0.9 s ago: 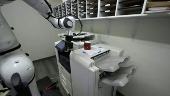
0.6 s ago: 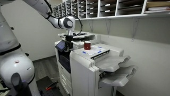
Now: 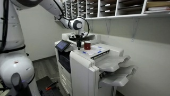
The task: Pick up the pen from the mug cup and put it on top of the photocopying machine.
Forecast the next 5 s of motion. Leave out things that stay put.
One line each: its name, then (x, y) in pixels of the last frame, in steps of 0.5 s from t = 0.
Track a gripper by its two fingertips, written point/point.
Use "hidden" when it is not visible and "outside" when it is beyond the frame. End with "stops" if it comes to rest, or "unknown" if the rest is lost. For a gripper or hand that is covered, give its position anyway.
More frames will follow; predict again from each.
orange and black pen: (86, 45) (86, 45) (86, 45) (86, 45) (86, 45) (86, 44) (86, 44) (86, 44) (86, 42) (84, 41) (82, 45)
gripper: (79, 50)/(77, 47) (80, 44)/(80, 41) (83, 43)/(83, 40) (86, 43)/(86, 40) (87, 44)/(87, 42) (87, 44)/(87, 43) (86, 44)/(86, 42) (86, 44)/(86, 43) (85, 41)/(85, 40) (82, 40)/(82, 40) (79, 47)/(79, 47)

